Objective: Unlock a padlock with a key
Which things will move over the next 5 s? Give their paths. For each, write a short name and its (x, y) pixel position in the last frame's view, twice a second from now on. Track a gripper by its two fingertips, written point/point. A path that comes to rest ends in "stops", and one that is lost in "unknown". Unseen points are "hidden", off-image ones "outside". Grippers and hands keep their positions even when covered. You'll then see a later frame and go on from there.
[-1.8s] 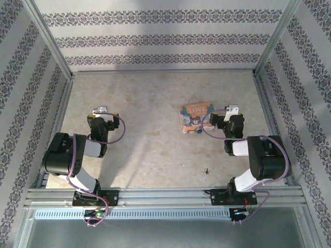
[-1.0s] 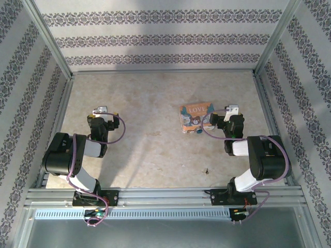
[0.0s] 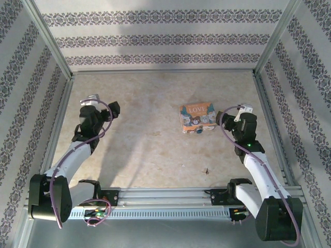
orange LOVE box: (197, 117) (197, 117) (197, 117) (197, 117) (188, 119) (179, 120) (170, 117) (167, 116) stops
small blue padlock: (199, 131) (199, 131) (199, 131) (199, 131) (188, 133) (177, 134) (167, 130) (164, 129) stops
robot's left gripper: (98, 106)/(115, 101) (135, 115)/(150, 113) (162, 120)/(175, 117) (171, 125)/(183, 122) (171, 123)/(183, 120) (163, 119)/(176, 115) (153, 114)/(166, 109) (149, 111)/(162, 106) (131, 116)/(146, 114) (124, 137)/(138, 131) (124, 137)/(138, 130)
robot's right gripper: (222, 112)/(240, 116) (213, 119)/(229, 125) (208, 112)/(223, 118) (203, 108)/(216, 114) (194, 113)/(206, 117) (183, 118)/(196, 121) (172, 115)/(184, 118) (175, 114)/(189, 116) (196, 132)/(209, 133) (204, 165)/(213, 167) (205, 171)/(210, 173)

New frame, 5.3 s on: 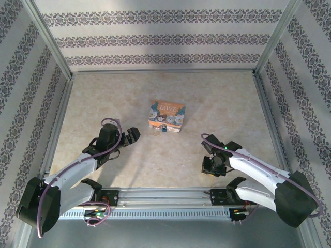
small metal key: hidden hidden hidden hidden hidden (170, 129) (168, 128) (166, 127) (164, 126) (157, 114) (159, 116)
robot's left gripper: (124, 137)/(138, 130) (124, 136)/(138, 130) (124, 136)/(138, 129) (124, 134)/(137, 128) (125, 128)/(138, 122) (140, 117)/(148, 113) (158, 118)/(163, 118) (163, 120)/(165, 120) (164, 118)/(164, 118) (154, 108)/(154, 109) (157, 112)/(158, 112)
robot's right gripper: (205, 171)/(209, 173) (205, 173)/(209, 174) (205, 173)/(208, 173) (206, 173)/(206, 173) (201, 153)/(201, 153) (176, 132)/(176, 132) (166, 127)/(166, 127) (165, 127)/(165, 127) (166, 126)/(166, 126) (172, 118)/(178, 115) (159, 121)/(161, 118)

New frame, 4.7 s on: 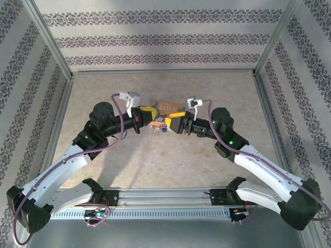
small metal key: (158, 115) (159, 117) (158, 118) (158, 118) (164, 121) (171, 123) (172, 118) (171, 115) (167, 115) hidden hidden
robot's left gripper: (156, 110)/(156, 110) (158, 112)/(158, 112) (158, 112)/(158, 112) (155, 109)/(158, 112) (144, 104)/(155, 111) (135, 125)/(150, 130) (137, 136)/(152, 138) (142, 138)/(155, 139) (142, 138)/(154, 138) (147, 136)/(157, 136) (152, 134)/(161, 135)
robot's right gripper: (166, 119)/(170, 115) (158, 121)/(160, 118) (158, 119)/(158, 118) (158, 119)/(158, 119) (166, 123)/(167, 123) (173, 125)/(173, 125) (173, 118)/(173, 118) (169, 115)/(170, 115) (166, 115)/(166, 115) (164, 118)/(164, 118) (161, 119)/(161, 119)

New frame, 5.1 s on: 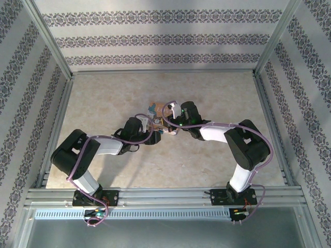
small metal key: hidden hidden hidden hidden hidden hidden hidden (170, 115) (177, 139) (173, 145) (171, 142)
robot's left gripper: (153, 134)/(161, 134) (157, 131)/(164, 131) (159, 130)/(164, 130) (161, 130)/(166, 130) (162, 130)/(167, 131) (162, 130)/(167, 130) (163, 129)/(167, 129) (164, 129)/(167, 128) (164, 133)/(168, 133) (164, 134)/(168, 133) (166, 131)/(169, 130)
robot's right gripper: (161, 119)/(161, 119) (161, 119)/(161, 119) (161, 119)/(161, 119) (160, 120)/(160, 120) (160, 120)/(160, 120) (160, 120)/(160, 120) (160, 119)/(160, 119) (171, 116)/(171, 116) (179, 141)/(179, 141) (174, 147)/(174, 147) (172, 143)/(172, 143)

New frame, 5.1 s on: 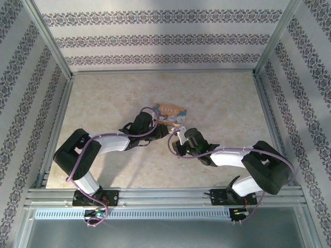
small metal key: (171, 142) (171, 139) (170, 138) (170, 137) (169, 137) (169, 136) (168, 135) stops
robot's right gripper: (172, 143)/(172, 143) (172, 140)/(172, 140) (171, 138)/(171, 138) (171, 138)/(171, 138) (171, 137)/(171, 137) (171, 136)/(171, 136) (169, 136)/(169, 136) stops

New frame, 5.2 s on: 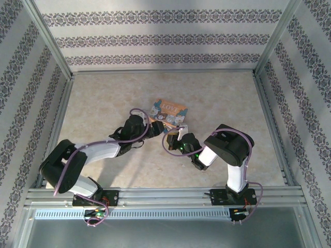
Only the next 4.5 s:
robot's left gripper: (155, 127)/(164, 124) (135, 127)/(142, 122) (143, 132)/(147, 127) (149, 134)/(152, 129) (153, 133)/(156, 129) (158, 134)/(160, 130) (158, 132)/(160, 129) (159, 131)/(160, 128) (159, 130)/(160, 128) (160, 128)/(160, 128)
robot's right gripper: (167, 134)/(168, 134) (166, 135)/(166, 135) (163, 134)/(163, 134) (162, 134)/(162, 134) (162, 134)/(162, 134) (161, 134)/(161, 134) (161, 135)/(161, 135) (161, 135)/(161, 135) (160, 134)/(160, 134) (161, 133)/(163, 134)

